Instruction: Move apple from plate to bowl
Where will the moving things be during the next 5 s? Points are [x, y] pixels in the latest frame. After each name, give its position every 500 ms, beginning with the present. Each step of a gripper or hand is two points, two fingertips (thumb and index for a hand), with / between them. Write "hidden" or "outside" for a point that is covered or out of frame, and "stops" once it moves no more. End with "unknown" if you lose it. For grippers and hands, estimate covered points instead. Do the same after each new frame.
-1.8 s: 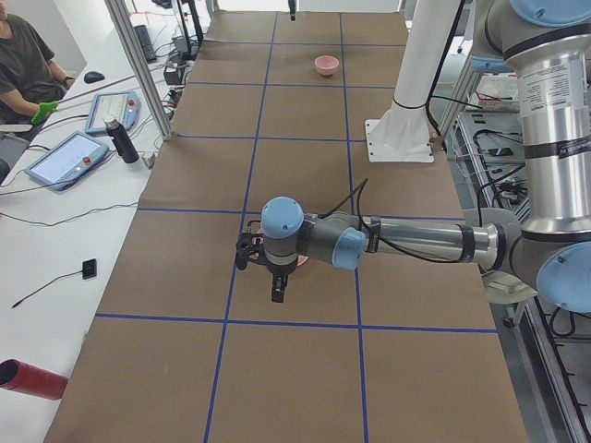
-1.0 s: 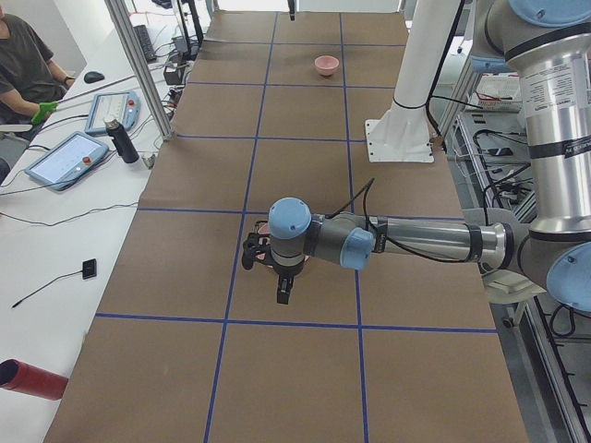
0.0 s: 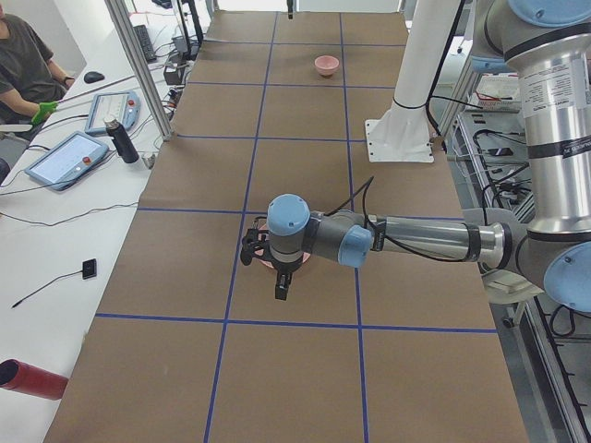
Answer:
small pink bowl: [326, 66] [326, 66] [326, 66] [326, 66] [326, 66] [323, 67] [319, 69] [303, 80] [276, 102] [268, 112] [265, 120]
human hand on the right: [70, 82]/[74, 88] [70, 82]/[74, 88] [73, 81]/[77, 86] [83, 78]/[89, 82] [93, 75]/[101, 77] stops
human hand on the left: [45, 108]/[51, 113] [45, 108]/[51, 113] [51, 104]/[57, 108] [68, 91]/[76, 94] [86, 79]/[96, 80] [90, 76]/[101, 77] stops
robot's left gripper: [283, 294]/[289, 264] [281, 293]/[288, 263] [281, 293]/[288, 263] [281, 293]/[288, 263] [281, 294]/[288, 264] [281, 294]/[288, 264] [280, 293]/[287, 263] [262, 270]/[271, 242] [259, 242]/[264, 218] [261, 238]/[267, 216] [271, 248]/[277, 226]
robot's right gripper: [290, 20]/[289, 12] [293, 29]/[293, 22] [309, 49]/[307, 43] [325, 57]/[320, 50] [323, 65]/[318, 58] [321, 67]/[319, 63] [319, 64]/[319, 64] [297, 77]/[297, 76] [275, 96]/[275, 96] [260, 119]/[260, 118] [259, 122]/[259, 122]

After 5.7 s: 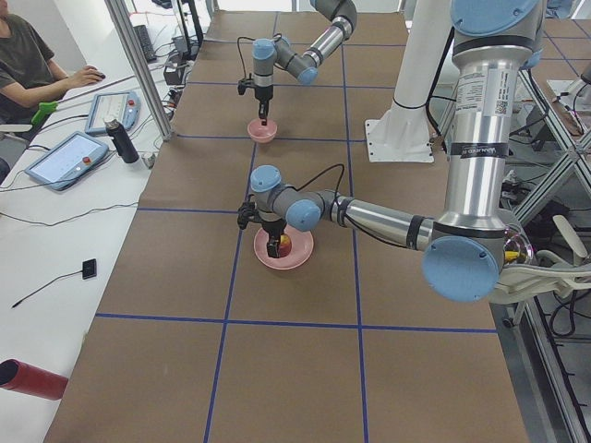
red and yellow apple: [280, 245] [279, 246] [279, 247] [279, 247] [278, 241] [277, 222] [272, 186] [266, 140] [264, 125] [264, 128] [263, 130]
human hand on the right: [95, 73]/[105, 75] [77, 79]/[82, 83] [69, 81]/[73, 86] stops
human hand on the left: [90, 76]/[102, 77] [74, 79]/[82, 80] [61, 87]/[68, 89] [52, 100]/[58, 103] [45, 108]/[51, 113] stops
robot's left gripper: [276, 257]/[281, 235] [276, 249]/[281, 227] [272, 257]/[277, 235] [273, 257]/[278, 236] [275, 258]/[280, 237] [278, 245]/[282, 227] [269, 180]/[272, 164] [269, 136]/[269, 123] [257, 128]/[258, 116] [259, 132]/[260, 119] [262, 139]/[263, 124]
robot's right gripper: [263, 126]/[263, 126] [263, 126]/[263, 125] [263, 126]/[264, 124] [259, 118]/[262, 109] [258, 90]/[262, 83] [259, 83]/[263, 76] [263, 63]/[265, 57] [271, 46]/[270, 39] stops

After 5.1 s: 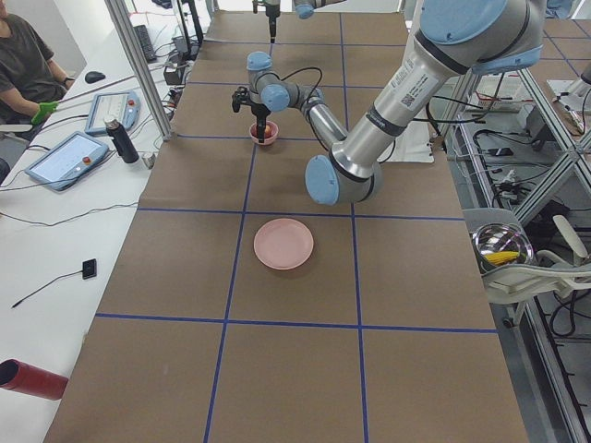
robot's left gripper: [262, 144]/[264, 129] [259, 192]/[268, 173] [259, 249]/[269, 224] [259, 258]/[269, 232] [259, 271]/[267, 244] [257, 294]/[267, 266] [253, 301]/[262, 272] [248, 295]/[258, 266] [248, 293]/[258, 264] [246, 290]/[257, 261] [245, 289]/[256, 261]
robot's right gripper: [271, 44]/[270, 35] [272, 44]/[271, 36] [273, 42]/[272, 34] [275, 34]/[275, 26] [276, 26]/[277, 19] [278, 22]/[280, 15] [280, 22]/[280, 15] stops

